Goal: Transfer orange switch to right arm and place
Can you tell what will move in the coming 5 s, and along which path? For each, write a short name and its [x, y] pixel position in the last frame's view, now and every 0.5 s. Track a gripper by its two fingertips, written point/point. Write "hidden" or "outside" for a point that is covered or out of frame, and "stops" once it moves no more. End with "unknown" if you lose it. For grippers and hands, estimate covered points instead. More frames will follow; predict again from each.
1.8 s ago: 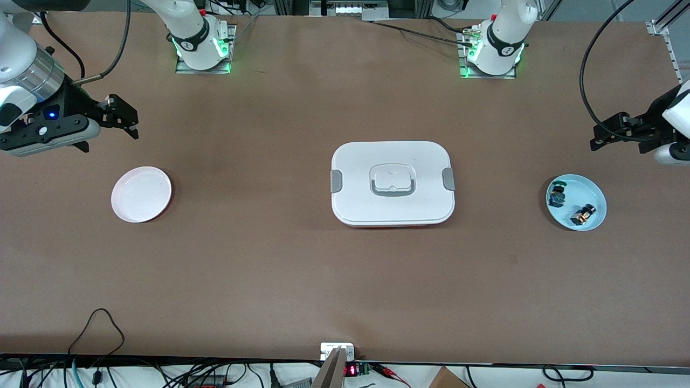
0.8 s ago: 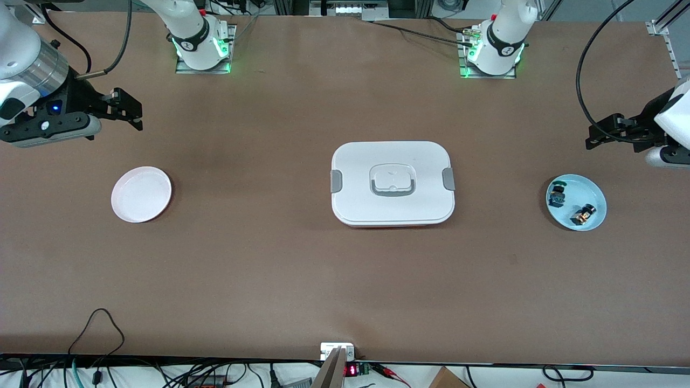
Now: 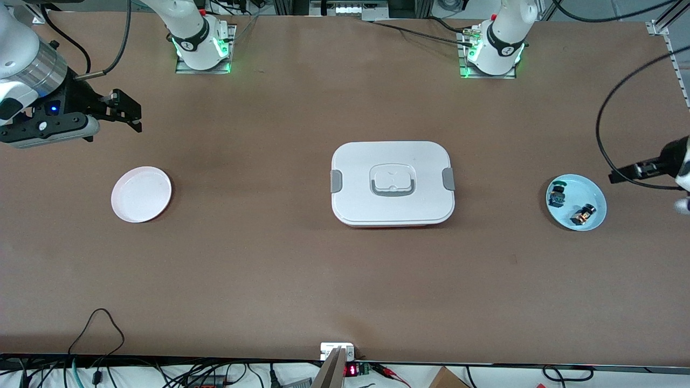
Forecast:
orange and black switch: [583, 214] [583, 214] [583, 214] [583, 214] [583, 214] [583, 214] [584, 215] [591, 219] [589, 214] [534, 195] [472, 180]
robot's left gripper: [612, 179]/[651, 171] [618, 207]/[647, 188] [595, 227]/[620, 208] [578, 225]/[601, 208] [575, 223]/[597, 206] [575, 222]/[596, 205] [574, 220]/[591, 205] [581, 223]/[597, 209] [583, 214]/[605, 207] [525, 184]/[541, 191] [470, 167]/[473, 191]
robot's right gripper: [93, 138]/[138, 129] [93, 138]/[138, 130] [93, 138]/[138, 130] [94, 138]/[138, 130] [94, 138]/[138, 130] [94, 139]/[138, 130] [94, 139]/[138, 131] [95, 148]/[139, 140] [97, 142]/[141, 134] [163, 129]/[197, 111] [246, 143]/[260, 123]

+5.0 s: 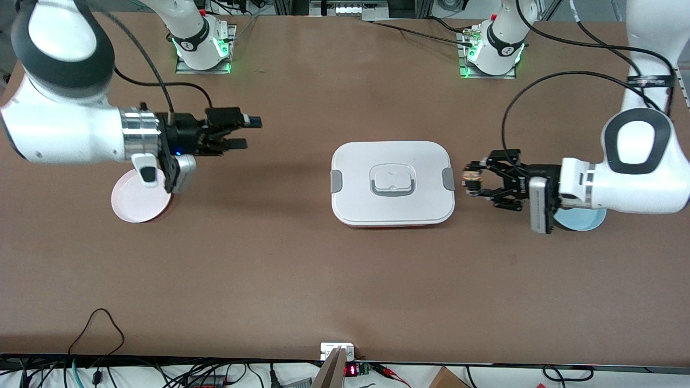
orange and black switch: [472, 180] [411, 178] [384, 168] [383, 167] [382, 167] [381, 166] [381, 166] [379, 167] [357, 173] [279, 176] [199, 157]
robot's left gripper: [470, 167]/[473, 191] [407, 164]/[408, 195] [381, 151]/[381, 182] [380, 150]/[380, 181] [379, 149]/[379, 180] [379, 149]/[379, 180] [378, 149]/[378, 180] [380, 141]/[379, 182] [427, 136]/[423, 175] [456, 139]/[463, 170] [507, 141]/[529, 163]
robot's right gripper: [246, 143]/[260, 123] [328, 160]/[334, 151] [361, 163]/[365, 158] [369, 163]/[374, 159] [380, 159]/[385, 155] [386, 161]/[391, 158] [389, 161]/[392, 159] [388, 163]/[390, 161] [368, 172]/[370, 170] [286, 175]/[288, 171] [201, 156]/[207, 150]

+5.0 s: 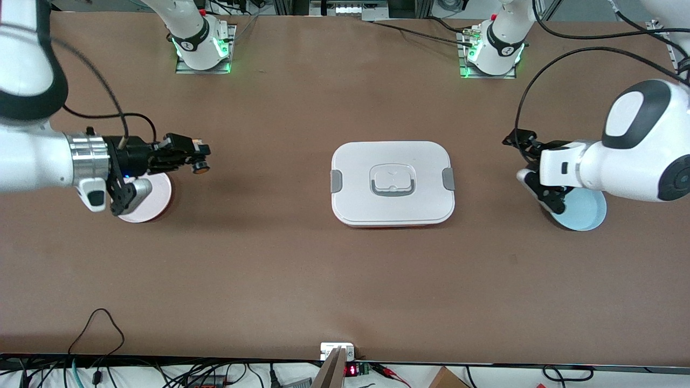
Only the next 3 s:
orange and black switch: [199, 157] [165, 166] [153, 182] [153, 196] stops
robot's left gripper: [507, 141]/[529, 163] [549, 148]/[586, 158] [571, 141]/[617, 144] [560, 148]/[606, 150] [569, 137]/[614, 138] [562, 133]/[606, 133] [554, 138]/[597, 140]
robot's right gripper: [201, 156]/[207, 150] [149, 161]/[161, 158] [146, 187]/[158, 185] [146, 201]/[157, 199] [148, 201]/[159, 199] [128, 199]/[155, 196] [87, 173]/[127, 167]

